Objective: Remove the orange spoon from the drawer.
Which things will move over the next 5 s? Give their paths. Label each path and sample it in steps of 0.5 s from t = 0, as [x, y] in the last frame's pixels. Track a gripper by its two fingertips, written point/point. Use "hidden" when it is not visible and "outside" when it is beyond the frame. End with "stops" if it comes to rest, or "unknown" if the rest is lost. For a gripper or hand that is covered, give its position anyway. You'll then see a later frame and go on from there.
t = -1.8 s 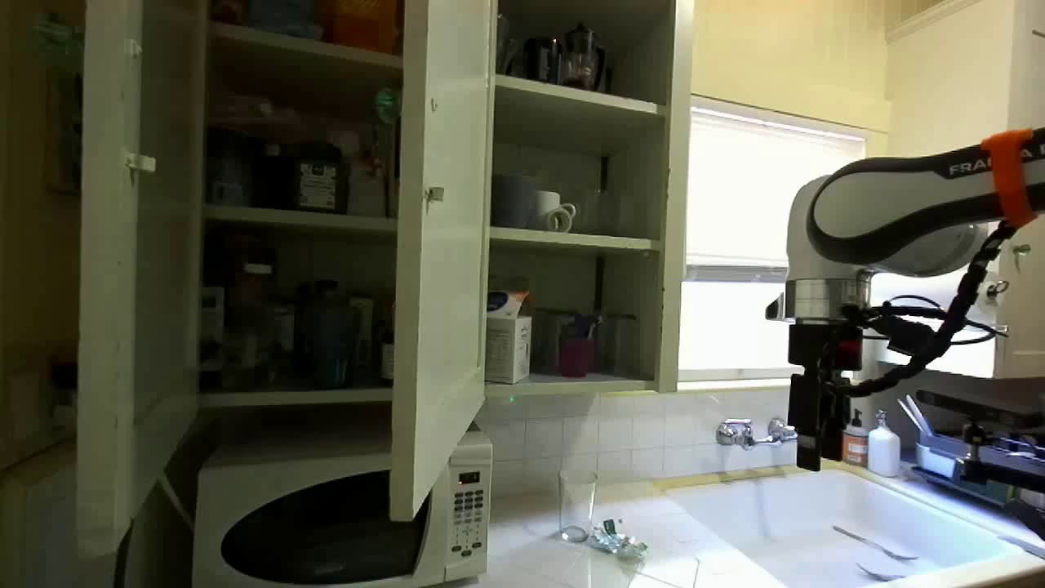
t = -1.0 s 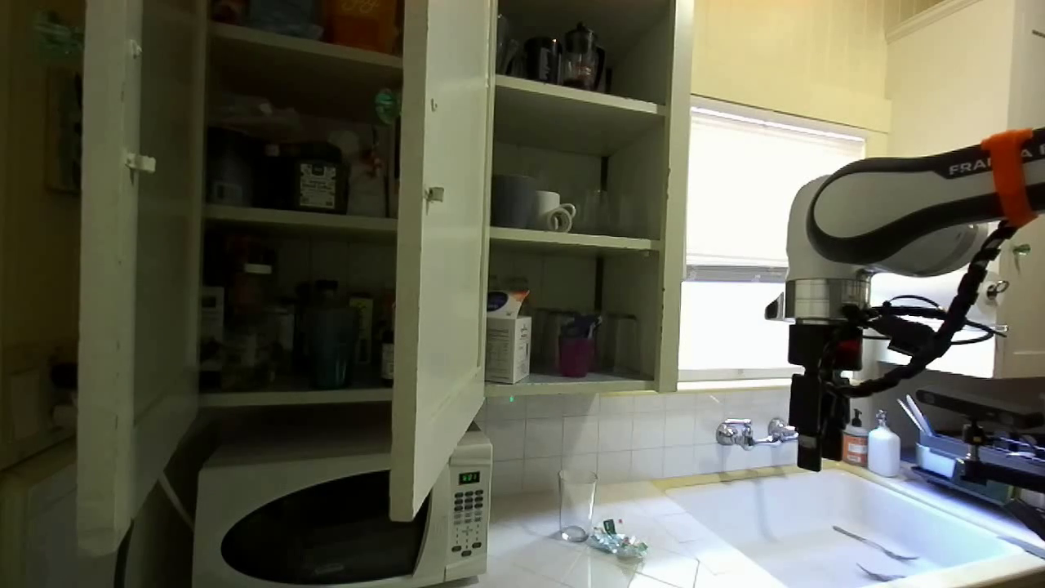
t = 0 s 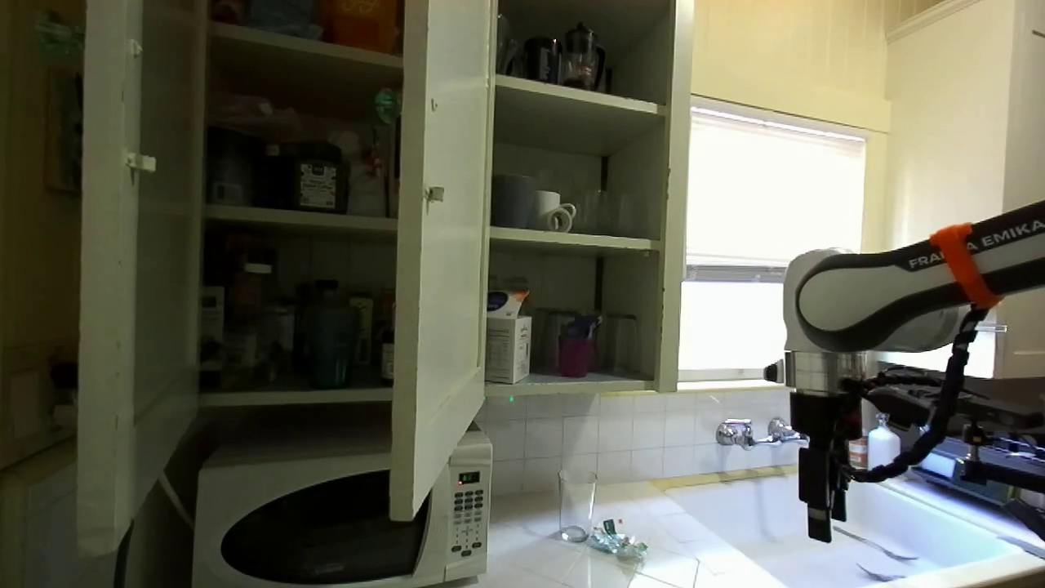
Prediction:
gripper: [835, 519]/[821, 539] [812, 565]/outside outside outside outside outside outside outside outside outside outside

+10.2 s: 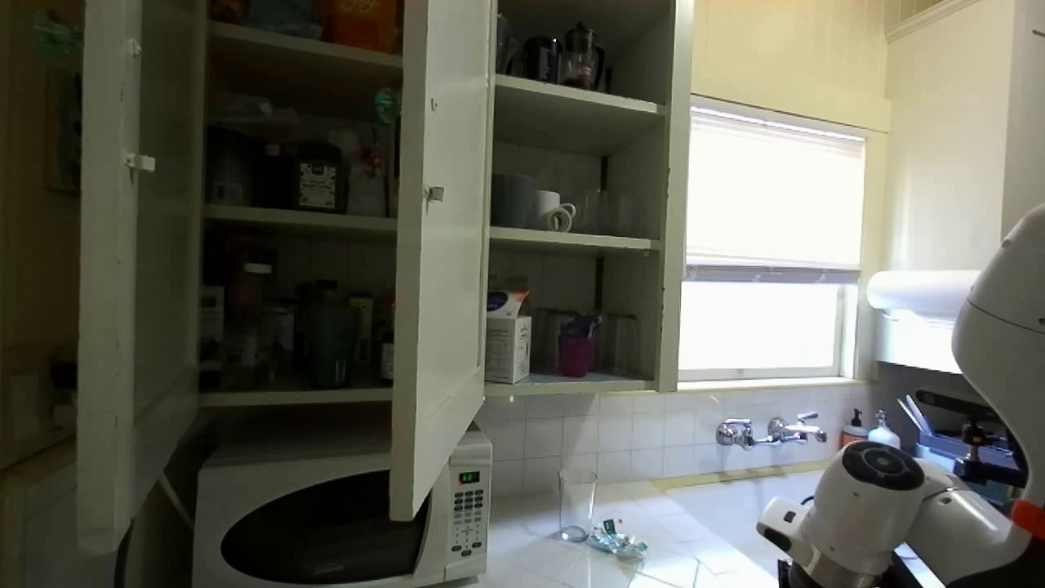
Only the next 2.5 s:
orange spoon: hidden hidden hidden [703, 570] [656, 586] [656, 586]
gripper: outside outside [769, 585]/outside [703, 572]/[701, 579] [685, 518]/[679, 541] [717, 586]/outside

